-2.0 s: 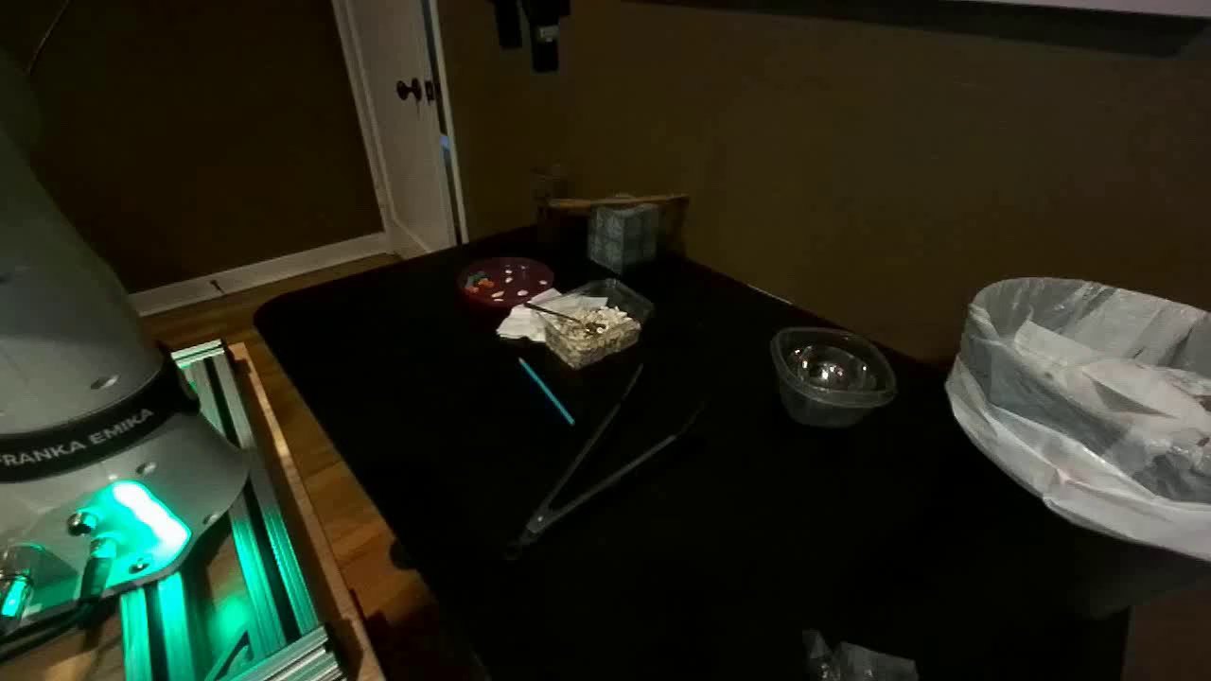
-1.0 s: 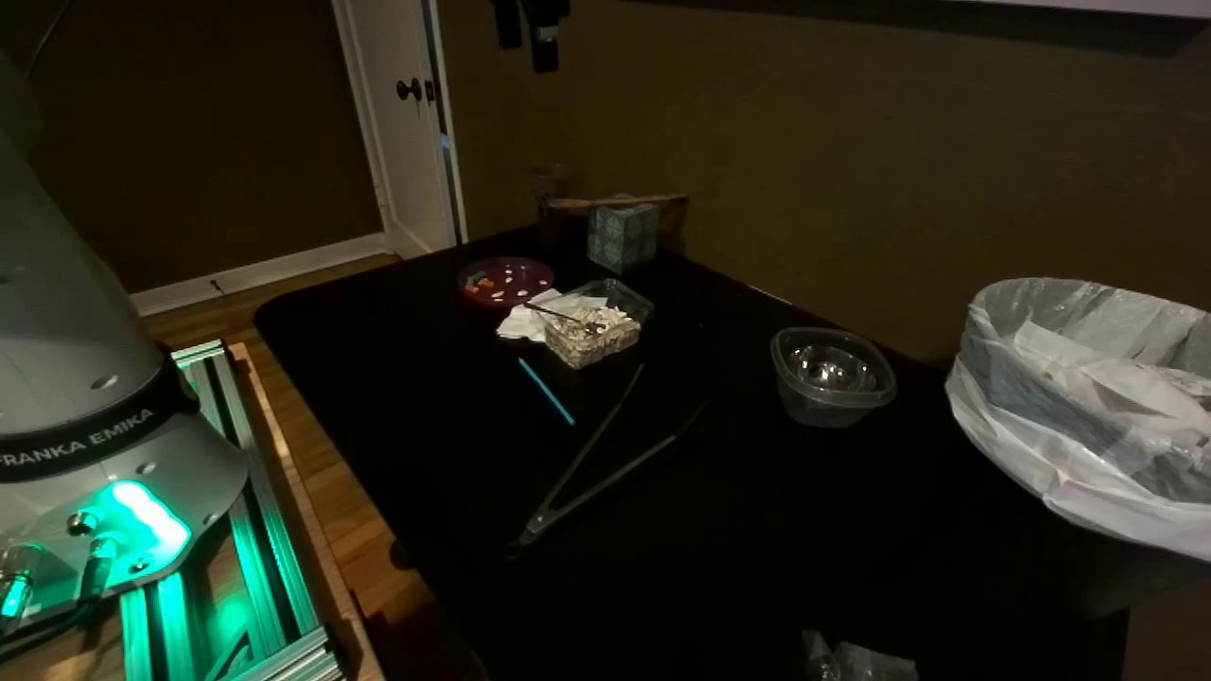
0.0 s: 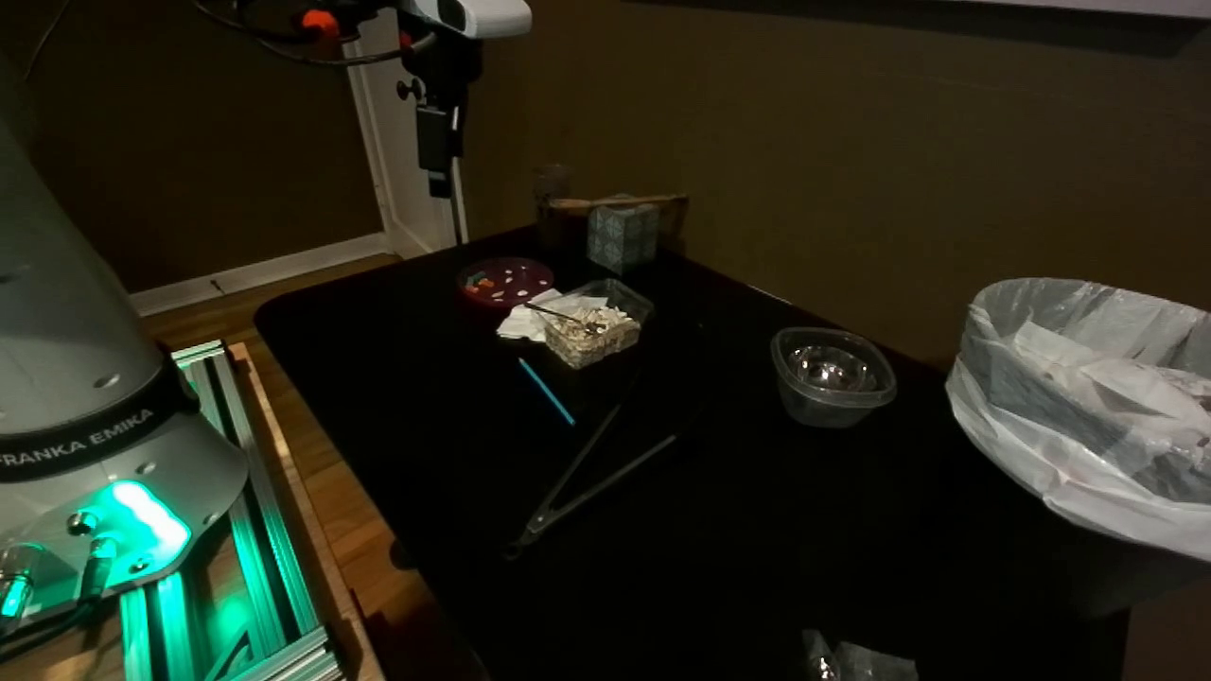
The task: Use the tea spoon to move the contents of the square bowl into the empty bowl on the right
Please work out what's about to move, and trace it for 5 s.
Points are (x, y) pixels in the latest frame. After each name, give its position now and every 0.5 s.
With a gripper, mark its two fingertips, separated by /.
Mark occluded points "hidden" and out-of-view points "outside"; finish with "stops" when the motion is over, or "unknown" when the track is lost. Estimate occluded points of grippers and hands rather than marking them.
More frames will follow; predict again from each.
gripper: (443, 196)/(454, 158) (504, 222)/(522, 176) (514, 280)/(545, 232) (512, 271)/(539, 220) (502, 259)/(506, 203) (513, 282)/(509, 227) (538, 289)/(544, 236) (551, 314)/(568, 265) (559, 311)/(578, 262) (545, 316)/(564, 269) (548, 308)/(564, 260)

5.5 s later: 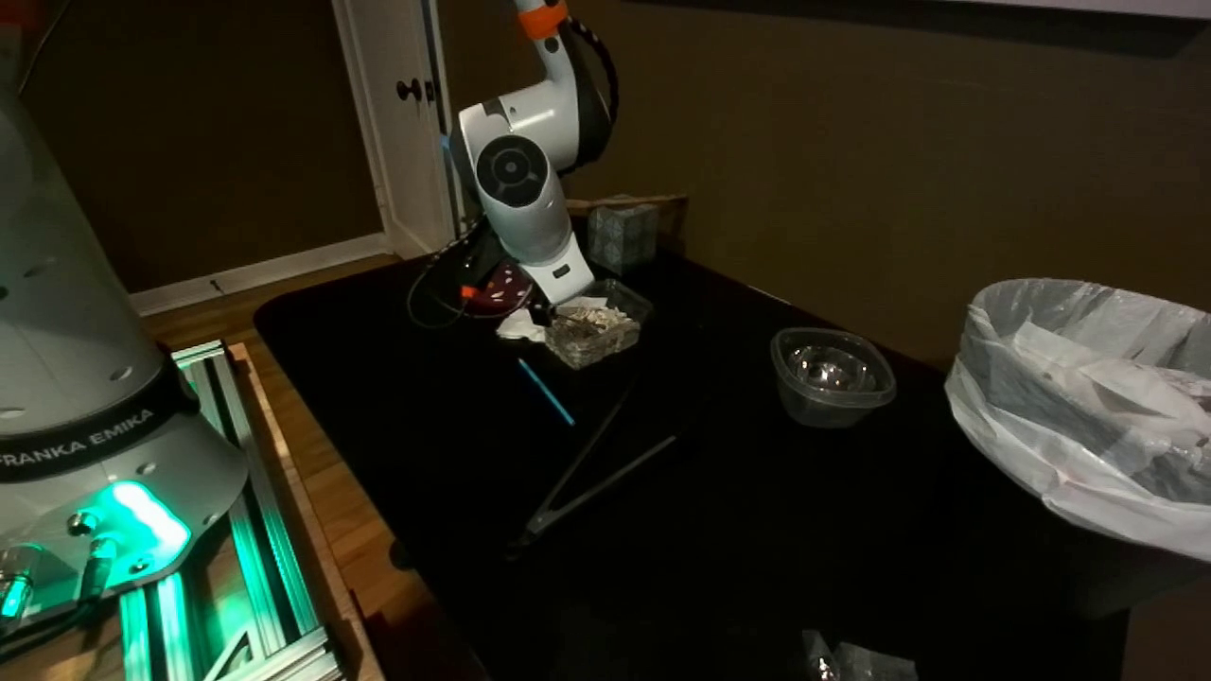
metal tea spoon: (566, 318) (564, 318) (564, 318) (564, 318) (561, 319) (549, 318) (553, 297) (548, 287) (526, 258) (538, 250) (531, 265)
gripper: (551, 313)/(563, 265) (556, 316)/(566, 269) (560, 310)/(567, 282) (566, 299)/(566, 297) (570, 301)/(570, 300) (546, 308)/(546, 307) (529, 280)/(530, 279) (530, 278)/(531, 277) (513, 260)/(514, 258) (530, 237)/(531, 236) (523, 255)/(524, 253)

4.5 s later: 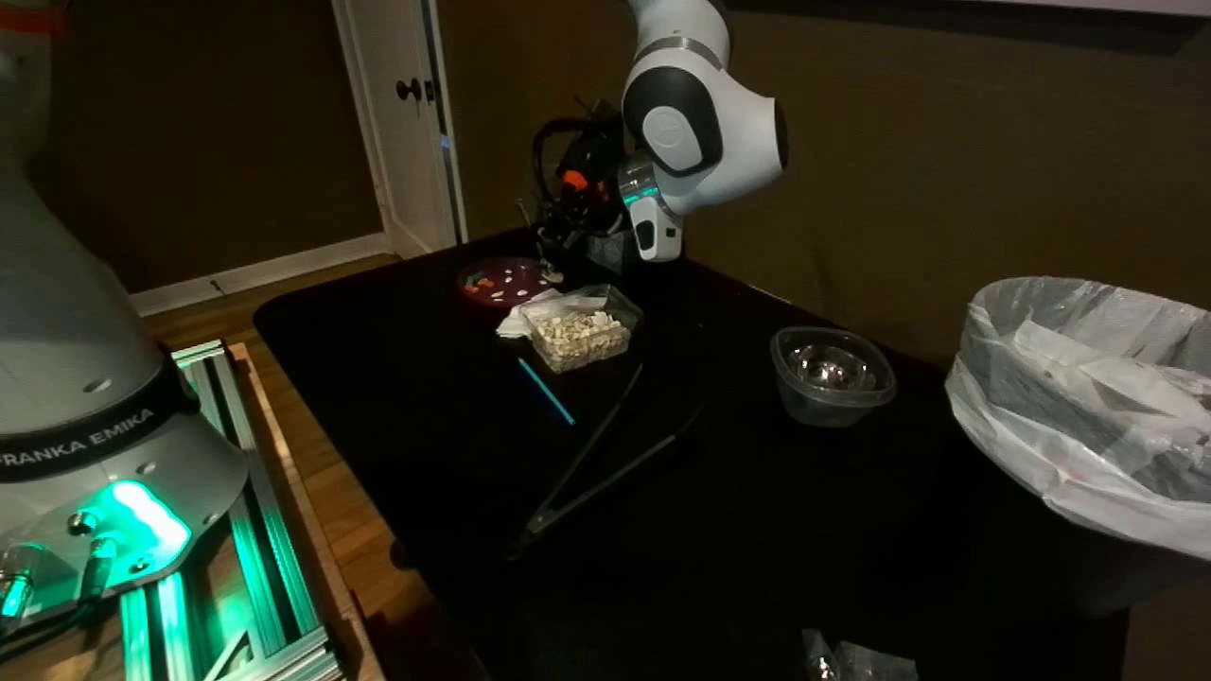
metal tea spoon: (539, 250) (530, 266) (534, 287) (550, 310) (558, 319) (566, 324) (564, 322) (558, 318) (561, 319) (574, 322) (579, 323)
gripper: (530, 237)/(531, 236) (523, 257)/(524, 255) (523, 280)/(524, 279) (543, 299)/(544, 298) (546, 306)/(546, 305) (552, 310)/(553, 309) (556, 312)/(557, 311) (555, 313)/(556, 312) (551, 312)/(551, 310) (559, 310)/(560, 308) (565, 321)/(566, 319)

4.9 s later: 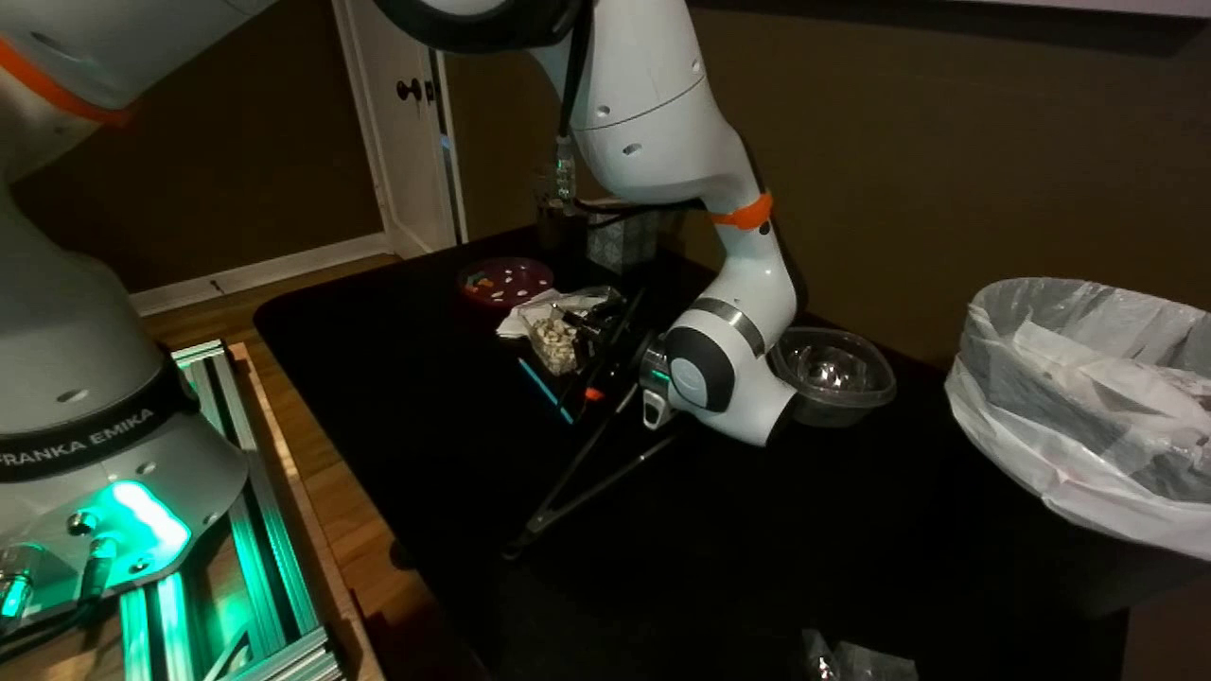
metal tea spoon: (581, 323) (570, 318) (564, 312) (578, 303) (610, 291) (664, 284) (697, 285) (705, 286) (712, 289) (721, 293) hidden
gripper: (565, 320)/(566, 318) (557, 320)/(557, 318) (553, 315)/(553, 313) (563, 310)/(563, 308) (585, 287)/(585, 285) (643, 263)/(643, 261) (697, 262)/(698, 260) (705, 263)/(706, 261) (710, 264)/(711, 262) (744, 280)/(744, 278) (773, 301)/(774, 299)

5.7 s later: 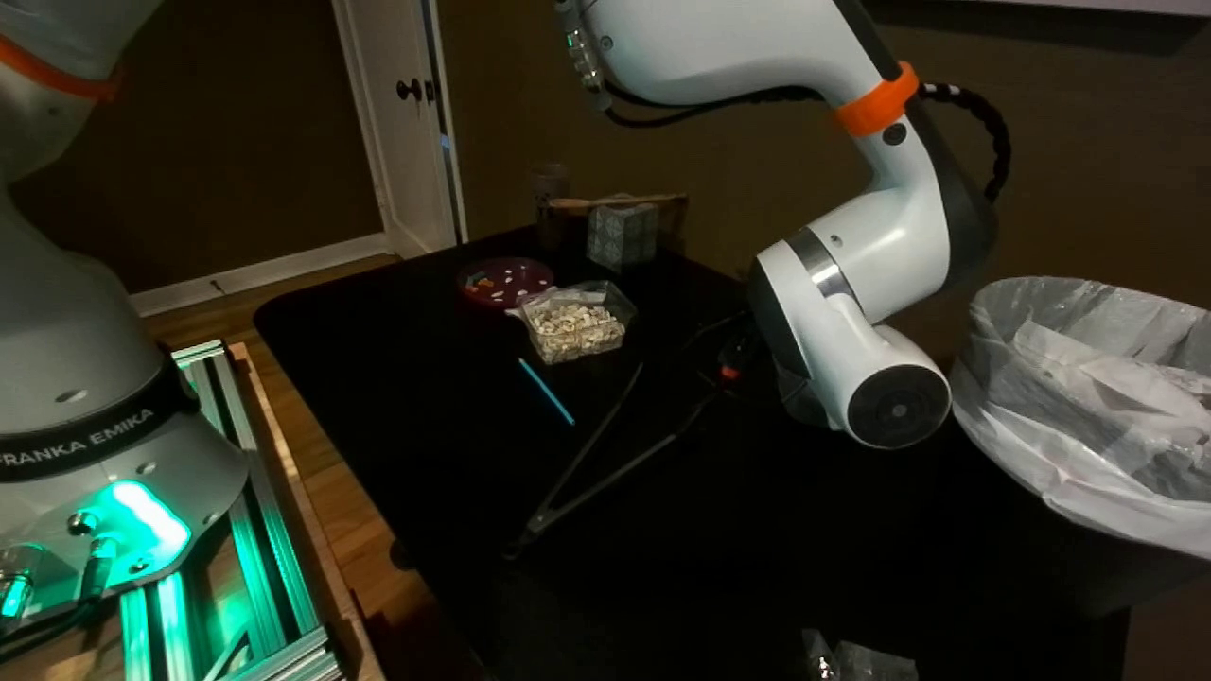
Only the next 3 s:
gripper: (797, 309)/(798, 307) (809, 321)/(810, 319) (781, 330)/(782, 328) (767, 315)/(769, 313) (772, 310)/(774, 309) (763, 327)/(765, 326) (748, 340)/(774, 317)

